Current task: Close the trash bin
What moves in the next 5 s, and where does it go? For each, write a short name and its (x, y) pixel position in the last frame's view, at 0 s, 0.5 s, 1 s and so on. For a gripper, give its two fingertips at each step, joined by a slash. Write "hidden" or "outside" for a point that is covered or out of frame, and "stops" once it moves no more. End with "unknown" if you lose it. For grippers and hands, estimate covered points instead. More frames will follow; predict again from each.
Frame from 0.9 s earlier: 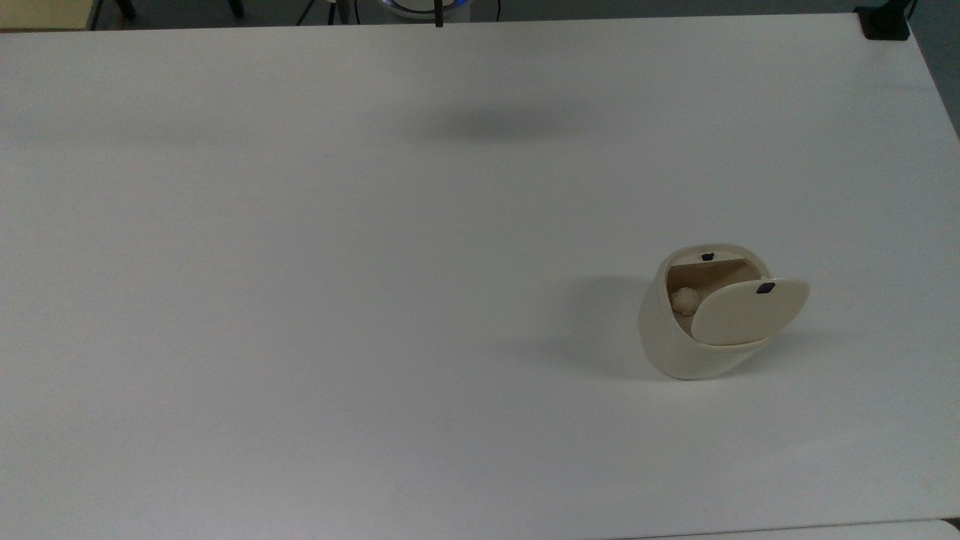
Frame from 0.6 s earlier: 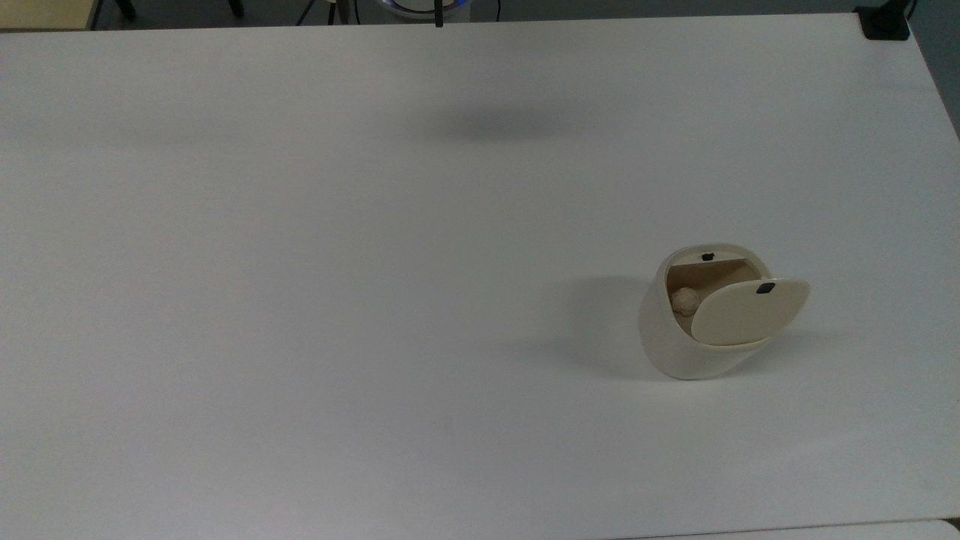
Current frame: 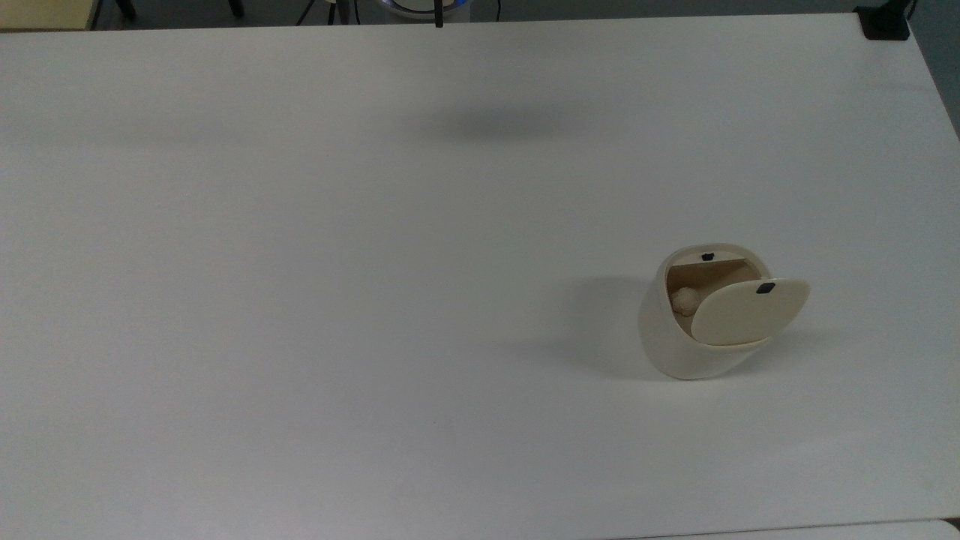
cream trash bin lid: (749, 312) (749, 312) (749, 312) (749, 312) (749, 312) (749, 312) (749, 312) (748, 312) (747, 311) (743, 312) (729, 301)
gripper: (348, 21)/(434, 24) (350, 32)/(435, 28) (419, 80)/(469, 77) (561, 151)/(561, 151) (687, 221)/(688, 222) (745, 272)/(746, 272) (761, 287)/(762, 287) (759, 294)/(759, 294) (759, 295)/(759, 295) (751, 295)/(752, 295) (729, 291)/(730, 291)

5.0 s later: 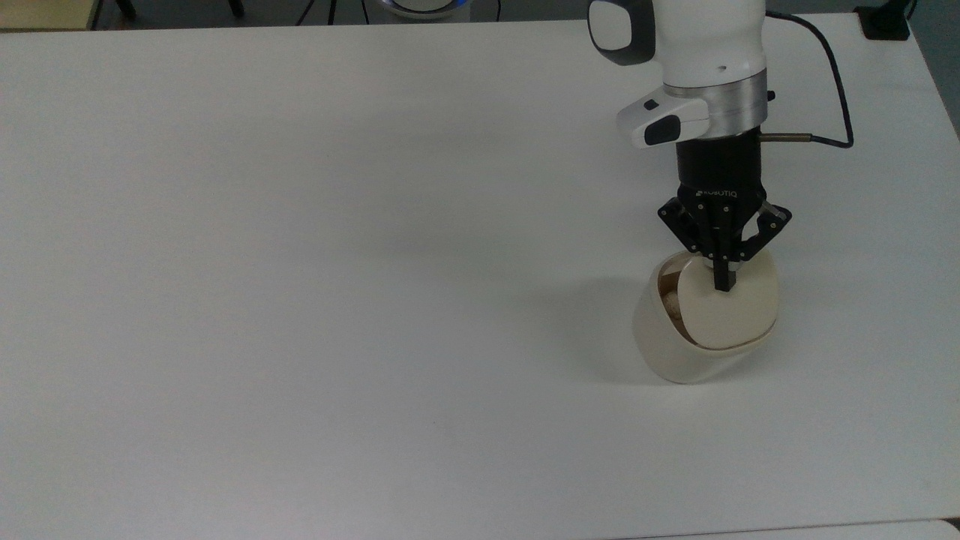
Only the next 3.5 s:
gripper: (728, 290)/(729, 290) (704, 276)/(704, 277) (705, 272)/(706, 272) (709, 268)/(710, 268) (710, 265)/(710, 265) (630, 155)/(657, 163) (504, 31)/(583, 57) outside/(489, 5)

